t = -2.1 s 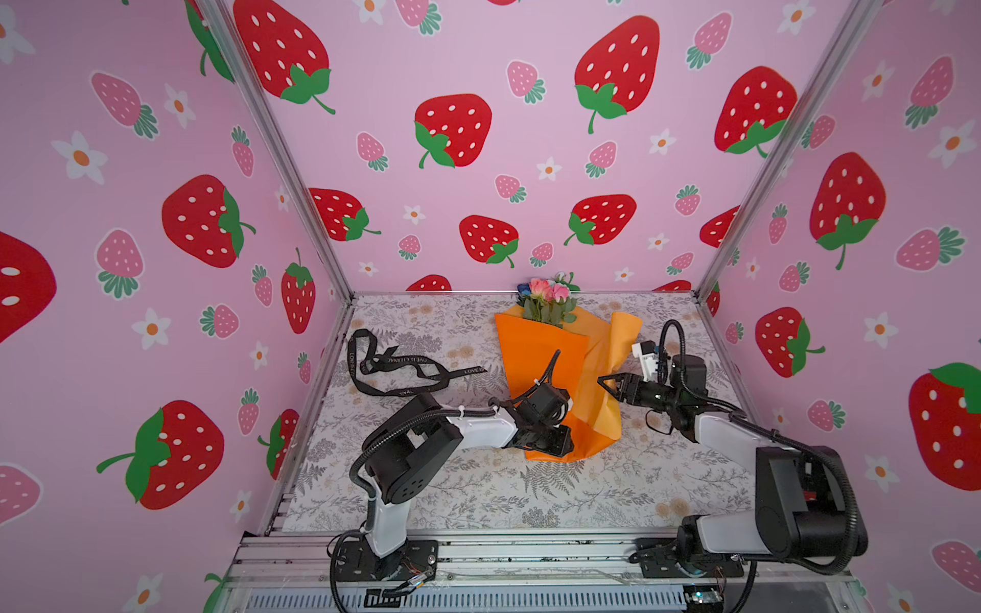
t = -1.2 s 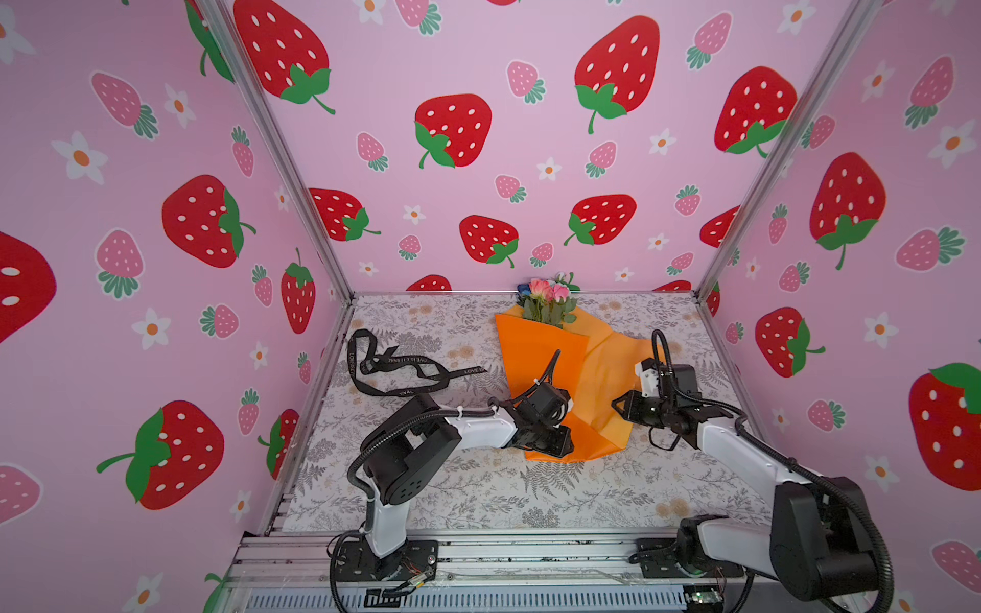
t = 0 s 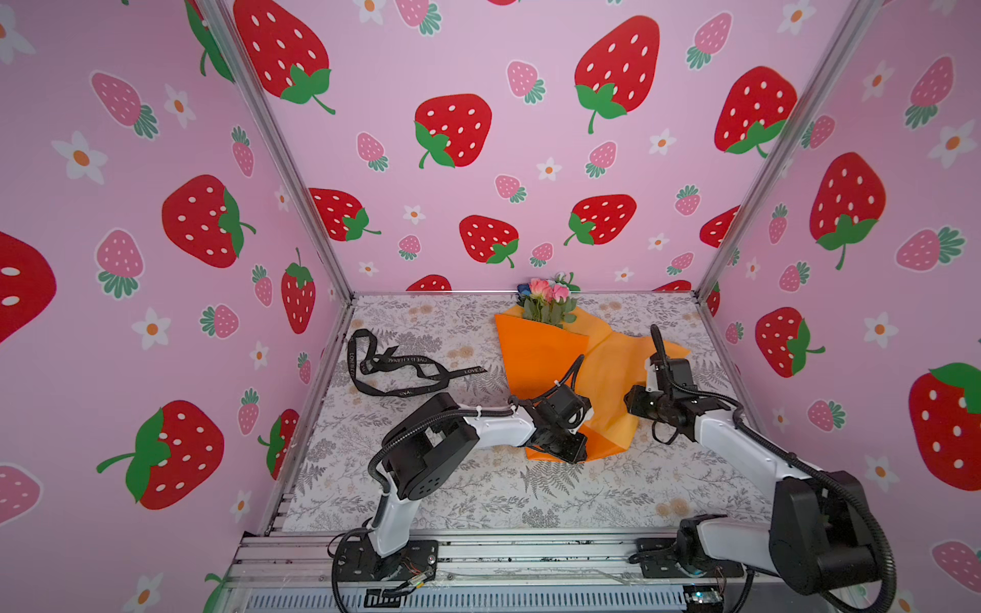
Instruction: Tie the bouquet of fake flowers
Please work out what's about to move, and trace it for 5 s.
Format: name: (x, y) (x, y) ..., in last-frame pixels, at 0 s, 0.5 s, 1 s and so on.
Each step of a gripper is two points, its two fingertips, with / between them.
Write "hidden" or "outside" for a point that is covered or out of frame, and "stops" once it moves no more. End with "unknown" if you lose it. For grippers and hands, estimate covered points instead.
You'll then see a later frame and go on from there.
orange wrapping paper: (579, 377) (566, 375) (556, 374) stops
robot's left gripper: (583, 456)/(587, 458) (583, 456)/(587, 458) (580, 456)/(585, 459) (550, 439)/(559, 441) (511, 415)/(524, 412) (488, 390)/(505, 382) (515, 338)/(531, 331) (525, 344)/(540, 338) (536, 346)/(547, 339) (537, 348)/(547, 341) (530, 353)/(544, 345)
robot's right gripper: (625, 398)/(635, 402) (613, 376)/(615, 377) (596, 366)/(597, 366) (565, 351)/(567, 351) (530, 367)/(535, 366) (521, 384)/(537, 381) (527, 387)/(545, 383) (529, 392)/(546, 389) (529, 392)/(547, 389) (555, 367)/(575, 368) (595, 369)/(611, 374)

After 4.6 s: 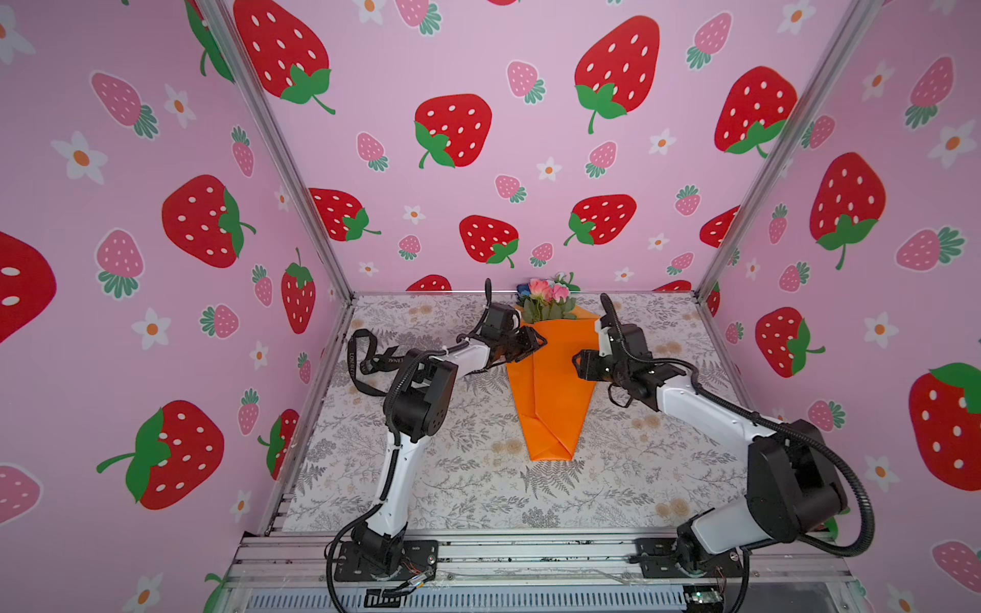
robot's left gripper: (537, 348)/(547, 341) (531, 353)/(545, 345) (543, 351)/(556, 343) (546, 351)/(546, 351) (537, 349)/(537, 349) (525, 352)/(525, 352) (516, 359)/(516, 359) (517, 354)/(517, 354) (514, 360)/(514, 360) stops
robot's right gripper: (573, 358)/(590, 361) (593, 369)/(608, 374) (587, 368)/(602, 372) (586, 367)/(601, 371) (589, 360)/(606, 363) (589, 378)/(603, 381) (580, 387)/(592, 389) (573, 369)/(578, 370) (569, 367)/(574, 368) (569, 364)/(574, 364) (560, 398)/(564, 399)

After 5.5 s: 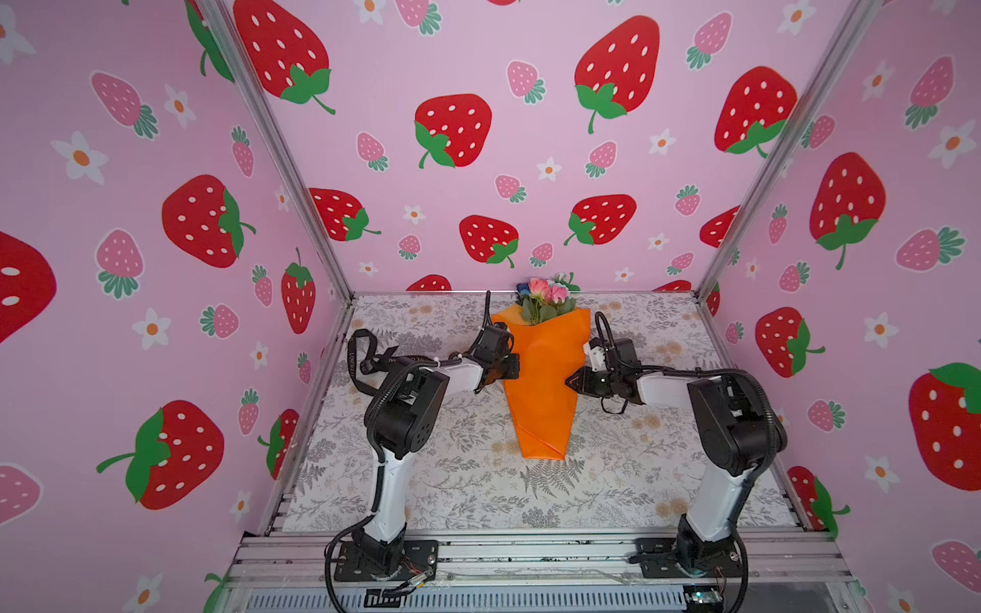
orange wrapping paper: (541, 375) (543, 375) (544, 375) (544, 376) (544, 377) (546, 377) (544, 377) (544, 377) (549, 378) (554, 378) (589, 383)
bunch of fake flowers: (547, 300) (547, 300) (547, 300) (547, 300) (547, 300) (547, 300) (547, 300) (547, 300) (550, 301) (552, 302) (585, 306)
robot's left gripper: (513, 364)/(513, 364) (514, 365)/(514, 365) (515, 363)/(515, 363) (516, 362)/(516, 362) (514, 361)/(514, 361) (509, 354)/(523, 352) (485, 357)/(509, 350) (497, 370)/(514, 363) (506, 368)/(512, 365) (512, 371)/(512, 371) (549, 378)/(549, 378)
robot's right gripper: (566, 382)/(571, 384) (577, 361)/(582, 364) (580, 336)/(585, 338) (575, 336)/(579, 338) (583, 317)/(588, 320) (587, 305)/(598, 311) (600, 335)/(616, 343) (584, 361)/(599, 371) (562, 361)/(573, 368) (570, 360)/(570, 361) (611, 369)/(611, 369)

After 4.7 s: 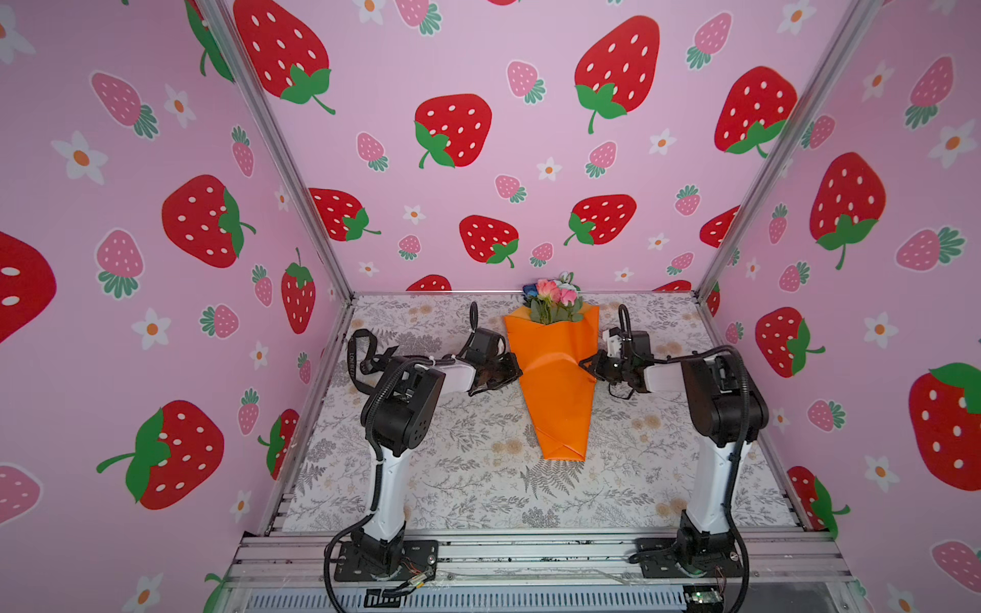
orange wrapping paper: (556, 379) (610, 386) (650, 389) (662, 385) stops
bunch of fake flowers: (553, 302) (607, 309) (651, 313) (672, 311) stops
black ribbon: (398, 368) (398, 368) (398, 368) (398, 368) (398, 368) (398, 368) (398, 368) (408, 371) (457, 388) (494, 415) (494, 414)
robot's left gripper: (521, 372)/(521, 372) (570, 383)/(570, 383) (589, 381)/(595, 378) (550, 372)/(570, 360) (485, 377)/(515, 367) (425, 389)/(450, 380) (431, 384)/(454, 377) (461, 385)/(474, 382) (550, 437)/(559, 438) (508, 403)/(535, 403) (412, 382)/(439, 366)
robot's right gripper: (581, 363)/(581, 363) (633, 376)/(633, 376) (682, 377)/(682, 377) (685, 370)/(704, 380) (665, 351)/(701, 365) (623, 366)/(659, 374) (627, 361)/(663, 370) (627, 360)/(663, 369) (617, 365)/(650, 372) (585, 372)/(618, 371) (504, 378)/(527, 366)

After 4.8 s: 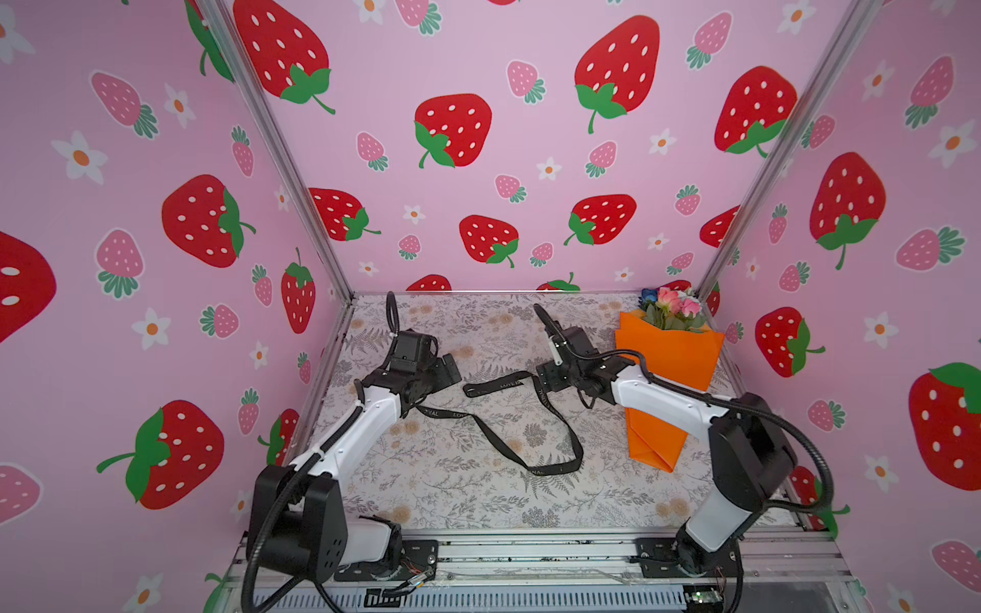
black ribbon: (494, 414) (494, 414) (494, 414) (494, 415) (490, 412) (456, 391) (445, 389) (452, 395) (454, 397) (461, 401) (468, 403)
robot's left gripper: (425, 383)/(457, 369) (417, 362)/(441, 347) (423, 367)/(444, 354) (429, 360)/(438, 356) (413, 354)/(413, 354) (290, 291)/(290, 291) (283, 335)/(285, 334) (295, 361)/(327, 338) (408, 351)/(440, 333) (504, 362)/(533, 353) (551, 359)/(576, 354)
robot's right gripper: (539, 371)/(567, 362) (471, 387)/(489, 374) (451, 393)/(468, 379) (460, 393)/(467, 387) (491, 367)/(491, 367) (587, 306)/(587, 306) (613, 331)/(614, 331) (597, 381)/(598, 381) (602, 402)/(606, 402) (609, 419)/(623, 420) (645, 389)/(684, 404)

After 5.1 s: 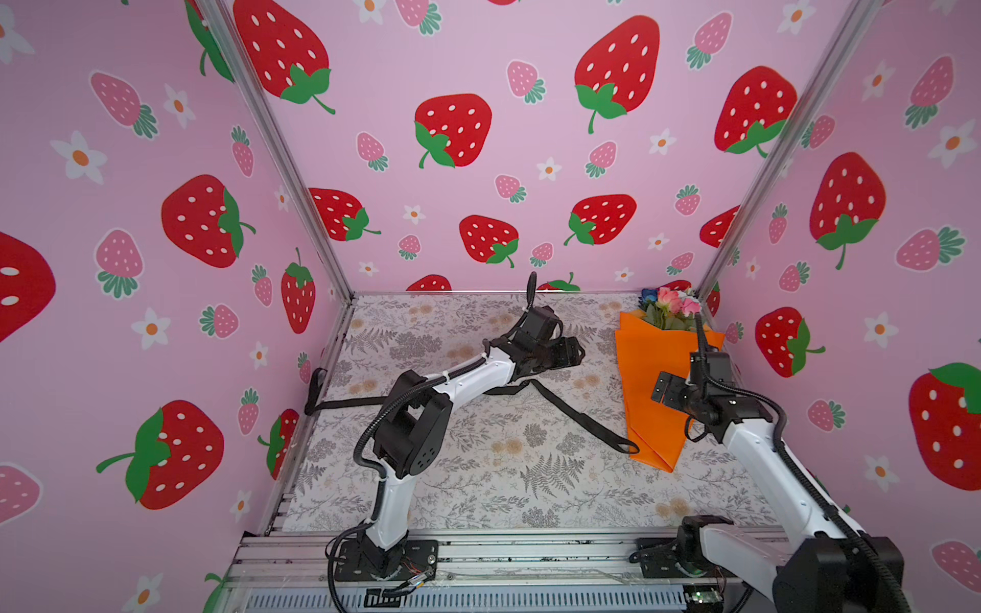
orange wrapping paper: (665, 385) (665, 385) (665, 385) (665, 385) (665, 385) (662, 385) (662, 382) (664, 377) (666, 373) (672, 368) (679, 363)
bunch of fake flowers: (674, 311) (674, 311) (674, 311) (674, 311) (674, 311) (673, 311) (671, 309) (667, 306) (664, 303) (667, 289) (674, 271)
robot's left gripper: (561, 358)/(585, 353) (592, 366)/(614, 360) (603, 369)/(622, 362) (613, 367)/(628, 361) (620, 368)/(630, 364) (631, 371)/(631, 371) (632, 372)/(632, 372) (632, 372)/(632, 372) (613, 377)/(623, 371) (556, 358)/(581, 344) (532, 383)/(558, 376)
robot's right gripper: (659, 383)/(697, 401) (698, 386)/(730, 411) (692, 385)/(721, 409) (692, 388)/(721, 412) (690, 383)/(717, 407) (671, 371)/(694, 393) (637, 369)/(666, 383) (632, 373)/(662, 380) (651, 370)/(657, 371) (660, 381)/(661, 381) (671, 352)/(673, 352)

